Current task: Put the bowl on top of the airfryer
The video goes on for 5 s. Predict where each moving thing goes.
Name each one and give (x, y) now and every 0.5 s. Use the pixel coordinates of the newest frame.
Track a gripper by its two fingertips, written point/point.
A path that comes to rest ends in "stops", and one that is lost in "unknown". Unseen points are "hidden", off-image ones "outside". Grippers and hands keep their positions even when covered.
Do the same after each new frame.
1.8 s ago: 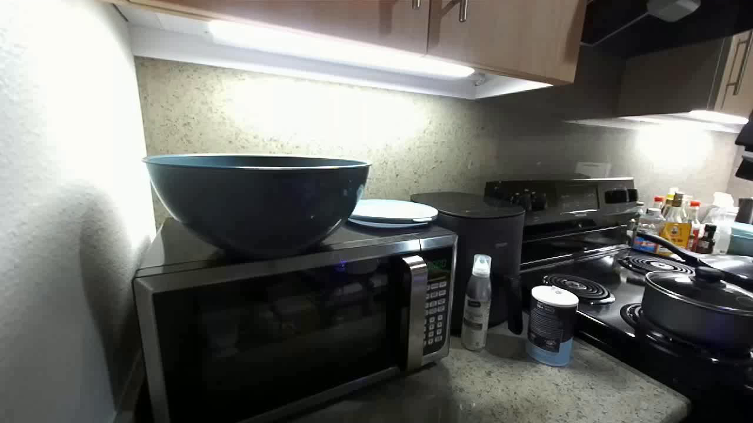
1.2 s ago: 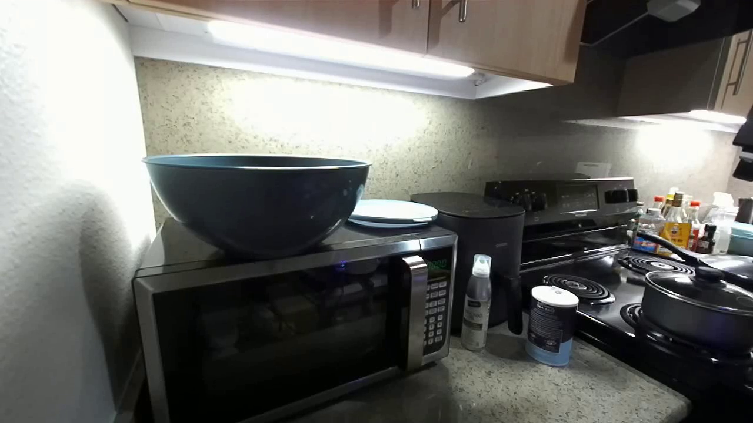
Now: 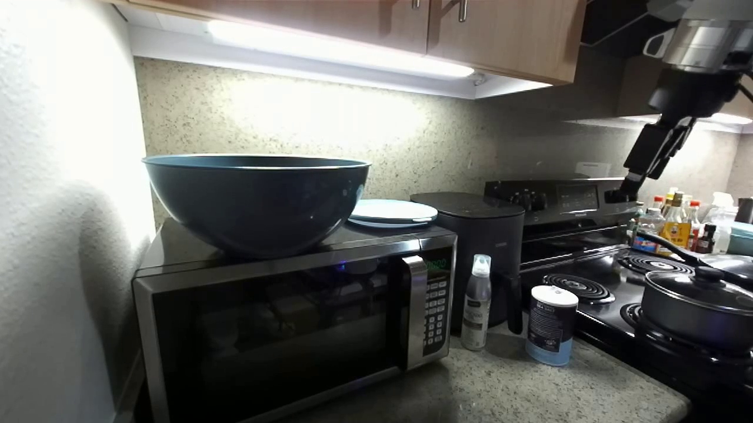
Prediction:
gripper: (652, 178)/(629, 194) (576, 191)/(565, 214) (560, 192)/(551, 217) (512, 195)/(506, 224) (468, 191)/(464, 220) (441, 170)/(434, 199) (400, 112)/(377, 133) (394, 119)/(368, 135) (379, 161)/(346, 170) (376, 175)/(342, 184) (366, 186)/(347, 191)

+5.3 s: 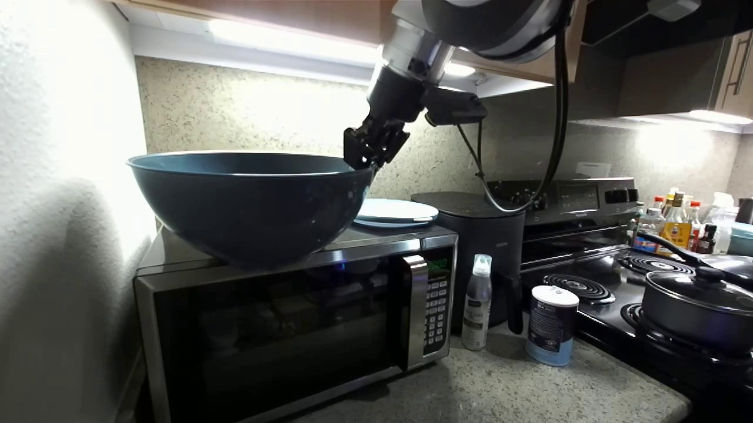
large blue bowl: (252, 203) (290, 199) (328, 194) (340, 189) (401, 172) (441, 176) (476, 158) (501, 154) (505, 150) (516, 147) (517, 153)
gripper: (364, 184)/(354, 187) (381, 156)/(379, 157) (410, 149)/(408, 149) (413, 150)/(411, 151) (477, 148)/(474, 148) (511, 157)/(508, 157) (546, 144)/(543, 144) (590, 142)/(587, 142) (578, 146)/(575, 145) (602, 144)/(599, 143) (597, 155)/(594, 154)

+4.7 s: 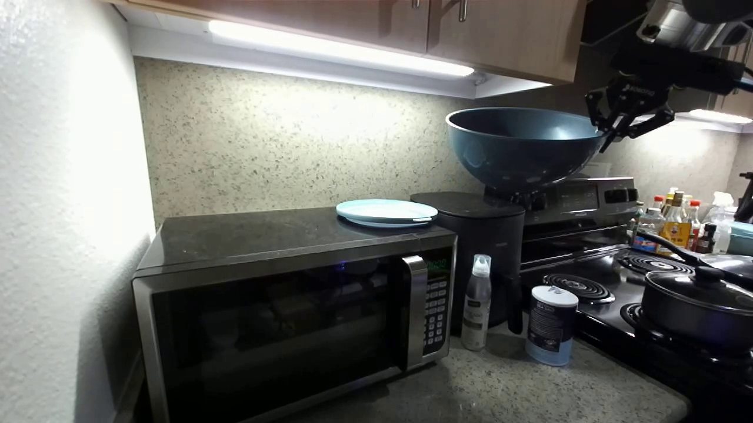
large blue bowl: (524, 146) (514, 157) (509, 164) (504, 171) (499, 174) (494, 176) (490, 178) stops
gripper: (601, 151)/(598, 150) (591, 160)/(589, 159) (580, 173)/(577, 172) (577, 178)/(574, 177) (572, 176)/(570, 175) (567, 183)/(565, 182) (556, 180)/(553, 179) (553, 182)/(551, 181) (553, 182)/(551, 181) (557, 181)/(548, 178) (565, 171)/(536, 160)

